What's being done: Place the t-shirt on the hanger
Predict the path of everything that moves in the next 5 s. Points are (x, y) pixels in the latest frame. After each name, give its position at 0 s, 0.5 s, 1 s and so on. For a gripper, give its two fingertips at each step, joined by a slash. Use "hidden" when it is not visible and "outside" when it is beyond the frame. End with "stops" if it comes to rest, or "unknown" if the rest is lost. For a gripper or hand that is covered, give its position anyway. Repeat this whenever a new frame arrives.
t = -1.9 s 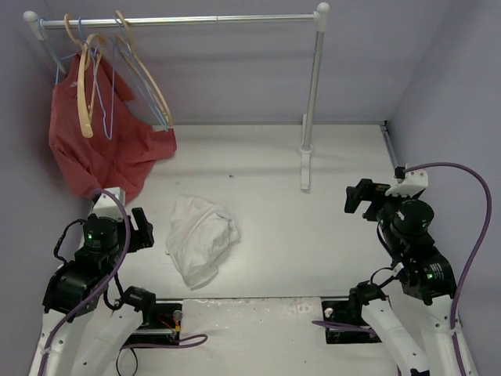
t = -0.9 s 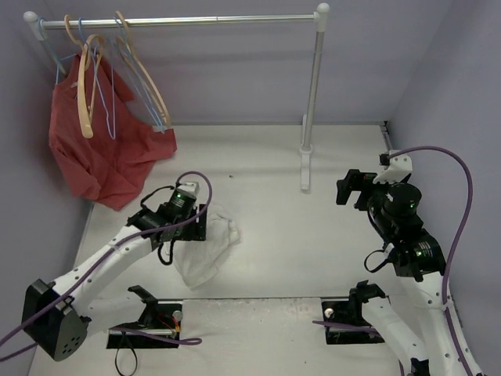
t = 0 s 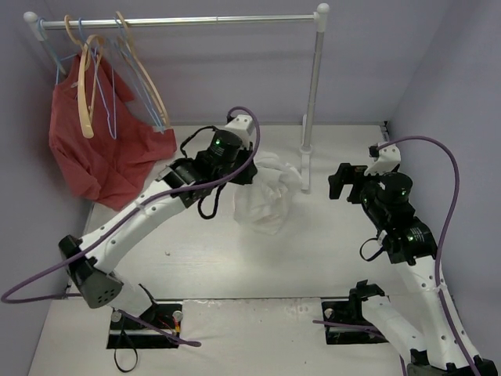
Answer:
white t-shirt: (265, 192) (238, 221) (231, 229) (231, 229) (231, 229) (227, 219) (233, 222) stops
robot's left gripper: (253, 169)/(255, 170) (214, 202)/(233, 205) (167, 238)/(187, 231) (163, 253)/(178, 244) (177, 245)/(179, 244) (171, 233)/(173, 232) (178, 211)/(180, 209) (188, 213)/(190, 212) (187, 213)/(188, 212) stops
robot's right gripper: (330, 177)/(363, 176) (318, 177)/(348, 174) (280, 203)/(302, 193) (254, 241)/(271, 228) (244, 262)/(259, 246) (250, 239)/(251, 237) (274, 179)/(282, 174) (243, 225)/(253, 216) (230, 250)/(241, 235) (232, 252)/(241, 237) (236, 246)/(239, 242)

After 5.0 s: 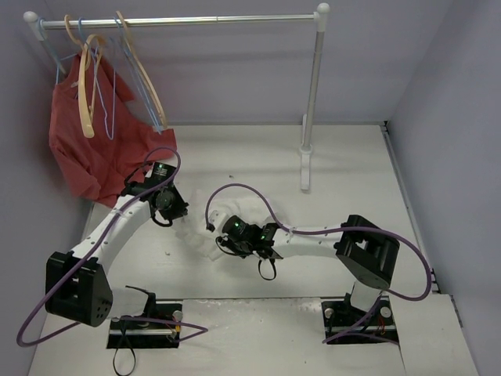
white t-shirt: (234, 224) (222, 207) (206, 170) (222, 151) (232, 148) (239, 193) (240, 223) (242, 230) stops
robot's left gripper: (183, 214)/(185, 213) (181, 198)/(182, 197) (163, 111)/(166, 110) (156, 79)/(158, 78) (159, 71)/(162, 71) (182, 168)/(184, 167) (196, 190)/(198, 190) (204, 184)/(222, 182) (188, 120)/(211, 118) (167, 89)/(186, 87) (140, 89)/(157, 85)
robot's right gripper: (236, 247)/(239, 242) (235, 223)/(237, 220) (264, 132)/(268, 129) (283, 97)/(287, 94) (296, 75)/(301, 71) (267, 182)/(270, 179) (283, 189)/(286, 187) (282, 182)/(295, 177) (281, 170)/(299, 164) (278, 172)/(297, 165) (277, 174)/(295, 167)

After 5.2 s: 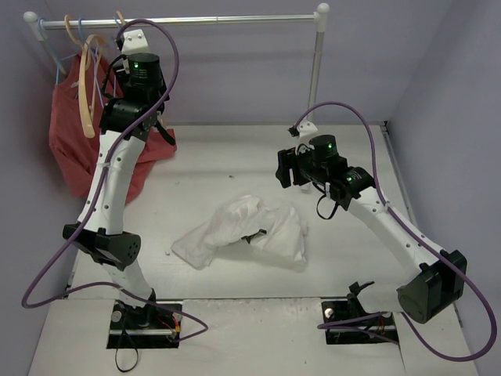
beige plastic hanger: (144, 76) (144, 76) (146, 76) (151, 78) (173, 118) (190, 155) (207, 200) (211, 224) (205, 220) (209, 220) (208, 203)
robot's left gripper: (138, 91)/(154, 87) (148, 94)/(159, 91) (153, 94)/(157, 93) (153, 88)/(157, 87) (163, 126)/(167, 126) (172, 167)/(176, 168) (184, 207)/(187, 208) (184, 234)/(187, 235) (177, 232)/(180, 233) (184, 230)/(187, 231) (187, 215)/(190, 216)
robot's right gripper: (277, 174)/(295, 167) (277, 175)/(295, 168) (277, 175)/(295, 167) (277, 175)/(295, 167) (276, 175)/(295, 167) (276, 181)/(291, 175) (270, 215)/(288, 211) (283, 243)/(286, 242) (284, 235)/(298, 235) (284, 229)/(297, 230) (279, 191)/(282, 191)

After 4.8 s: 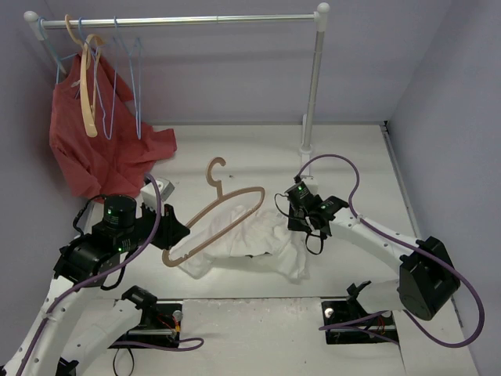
white t-shirt: (245, 241) (250, 219) (250, 227) (250, 230) (250, 230) (250, 228) (260, 221) (270, 198) (279, 184) (277, 195) (276, 201)
beige plastic hanger: (214, 219) (202, 186) (215, 196) (226, 201) (236, 203) (245, 209) (254, 201) (258, 169) (264, 148) (265, 164) (266, 173)
robot's left gripper: (187, 228)/(190, 229) (180, 199)/(183, 200) (189, 206)/(192, 207) (198, 213)/(201, 214) (205, 212)/(208, 213) (213, 215)/(215, 216) (218, 210)/(220, 212) (218, 184)/(221, 186) (220, 158)/(223, 160) (229, 188)/(230, 189) (228, 185)/(230, 187)
robot's right gripper: (291, 225)/(293, 226) (270, 159)/(272, 158) (301, 215)/(309, 215) (300, 202)/(311, 203) (301, 207)/(309, 208) (305, 197)/(308, 197) (304, 168)/(307, 168) (276, 142)/(278, 141) (264, 118)/(267, 117) (266, 152)/(268, 150) (264, 153)/(272, 148)

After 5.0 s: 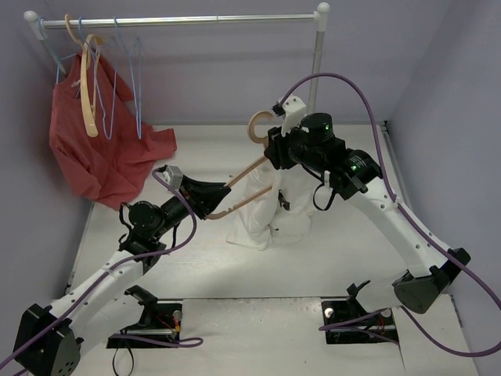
beige plastic hanger: (266, 173) (269, 175) (271, 177) (272, 178) (274, 176) (279, 167) (286, 154) stops
robot's left gripper: (228, 185)/(230, 187) (230, 186)/(232, 188) (231, 187)/(232, 190) (229, 189)/(231, 191) (231, 188)/(233, 191) (217, 160)/(229, 170) (177, 145)/(197, 144) (198, 160)/(213, 154) (238, 165)/(250, 157) (254, 164)/(267, 157) (260, 166)/(269, 162)
robot's right gripper: (264, 153)/(272, 148) (274, 144)/(293, 131) (289, 158)/(306, 134) (288, 166)/(298, 142) (289, 162)/(294, 149) (299, 159)/(303, 149) (306, 153)/(309, 148) (304, 155)/(306, 150) (300, 158)/(303, 153) stops

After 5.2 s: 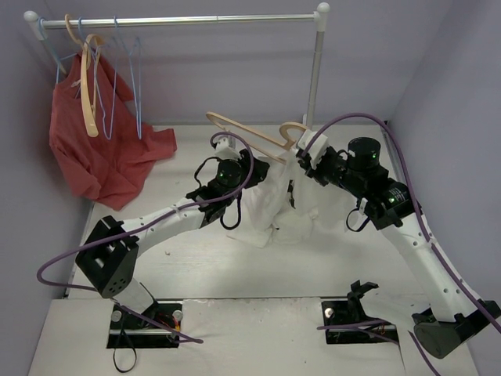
white t-shirt: (284, 197) (285, 198) (283, 195) (280, 190) (277, 187) (274, 181) (279, 176) (266, 140) (267, 162) (271, 173) (274, 184)
beige plastic hanger: (284, 155) (287, 160) (287, 164) (285, 164) (281, 159) (280, 157) (277, 149) (267, 107) (264, 143) (264, 152) (265, 161)
robot's left gripper: (260, 167)/(267, 165) (252, 161)/(254, 160) (223, 147)/(225, 146) (215, 129)/(217, 129) (208, 127)/(210, 127) (209, 117)/(211, 117) (234, 128)/(237, 128) (238, 102)/(241, 103) (241, 130)/(244, 131) (243, 154)/(246, 154) (219, 147)/(237, 154)
robot's right gripper: (299, 160)/(302, 156) (302, 165)/(305, 160) (307, 174)/(309, 169) (307, 174)/(309, 169) (302, 170)/(305, 165) (302, 172)/(305, 167) (294, 155)/(297, 151) (286, 107)/(289, 101) (274, 161)/(277, 157) (278, 169)/(280, 164) (280, 164)/(283, 159)

